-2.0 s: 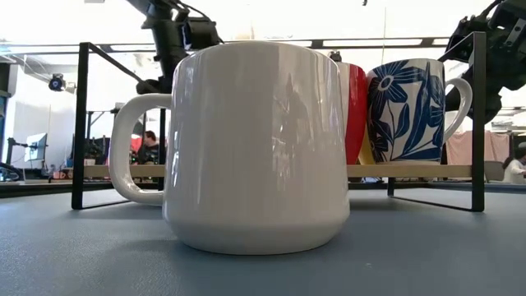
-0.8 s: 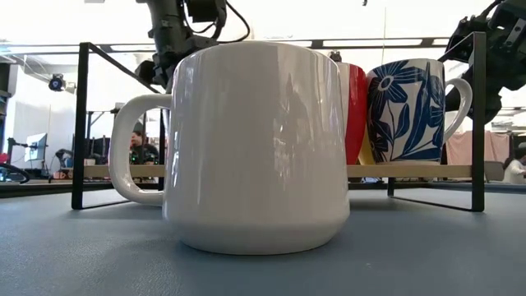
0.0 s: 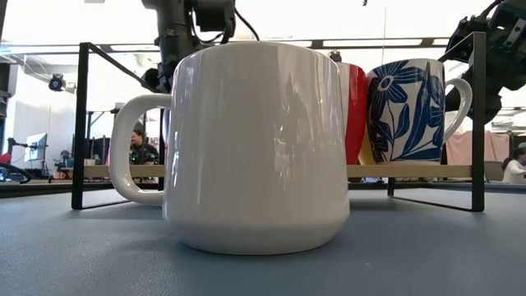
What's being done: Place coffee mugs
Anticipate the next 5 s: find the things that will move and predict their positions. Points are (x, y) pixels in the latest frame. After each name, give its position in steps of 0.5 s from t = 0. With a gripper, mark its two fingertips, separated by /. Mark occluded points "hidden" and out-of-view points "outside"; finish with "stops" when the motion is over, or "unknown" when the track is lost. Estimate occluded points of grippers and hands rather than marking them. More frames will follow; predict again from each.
robot's left gripper: (186, 121)/(186, 121) (187, 125)/(187, 125) (186, 124)/(187, 124) (186, 121)/(188, 121) (194, 106)/(198, 105) (197, 82)/(202, 80) (214, 44)/(219, 38) outside (193, 9)/(175, 5) (188, 49)/(170, 48) (160, 70)/(141, 65)

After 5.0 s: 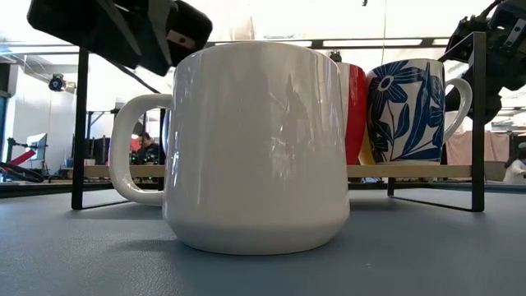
white mug with lettering: (250, 148) (251, 148) (268, 146) (239, 140) (212, 142) (187, 148) (175, 150) (175, 150) (177, 149) (182, 144) (184, 139)
robot's left gripper: (160, 70)/(141, 65) (151, 106)/(130, 101) (166, 138)/(152, 133) (144, 138)/(136, 134) (88, 135)/(79, 131) (89, 132)/(71, 118) (98, 72)/(45, 53) (157, 70)/(120, 86) (155, 90)/(121, 107) (147, 120)/(122, 133) (131, 146)/(129, 147)

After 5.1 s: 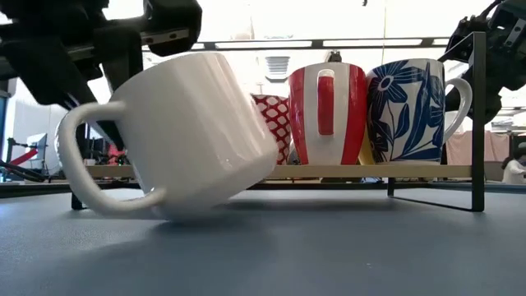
white mug with lettering: (185, 138) (213, 101) (215, 91) (191, 106) (174, 116) (163, 117) (153, 119) (152, 122) (154, 123) stops
robot's left gripper: (134, 141)/(133, 142) (178, 99)/(177, 99) (191, 73)/(191, 73) (183, 87)/(183, 87) (164, 100)/(163, 99) (153, 101)/(152, 100) (144, 100)/(144, 100) (148, 99)/(147, 98) (161, 91)/(160, 86) (166, 91)/(165, 87) (158, 49)/(158, 43)

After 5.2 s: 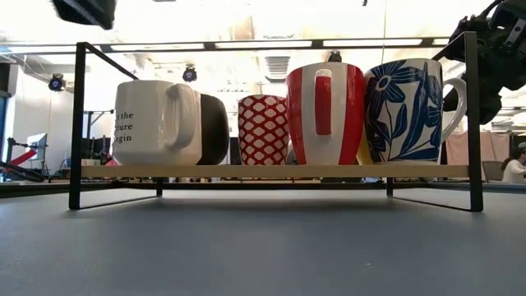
blue floral mug: hidden hidden hidden hidden hidden (48, 113) (45, 120) (41, 127) (38, 133) stops
robot's left gripper: (113, 30)/(112, 17) outside outside outside outside outside outside outside outside outside outside

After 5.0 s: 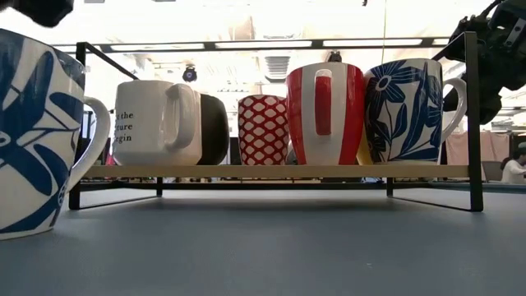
blue floral mug: (38, 133) (43, 117) (42, 110) (34, 126) (45, 137) (47, 140) (48, 141) (48, 141) (48, 123) (116, 85) (208, 48)
robot's left gripper: outside (6, 110)/(6, 110) (53, 89)/(52, 89) (42, 99)/(39, 98) (48, 93)/(36, 88) (34, 80)/(31, 77) outside outside outside (61, 99)/(61, 98) (179, 65)/(179, 64)

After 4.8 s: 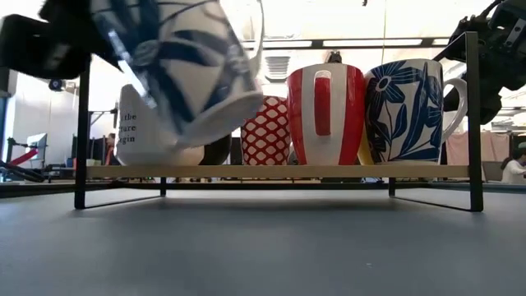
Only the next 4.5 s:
blue floral mug: (184, 59) (243, 31) (243, 46) (236, 60) (238, 76) (238, 84) (237, 90) (236, 98) (243, 107) (250, 110)
robot's left gripper: (148, 77)/(148, 76) (212, 40)/(212, 39) (224, 56)/(224, 55) (227, 62)/(227, 62) (235, 76)/(235, 76) (237, 83)/(237, 82) (238, 85)/(238, 85) (244, 92)/(243, 92) (249, 101)/(249, 101) (248, 102)/(247, 101)

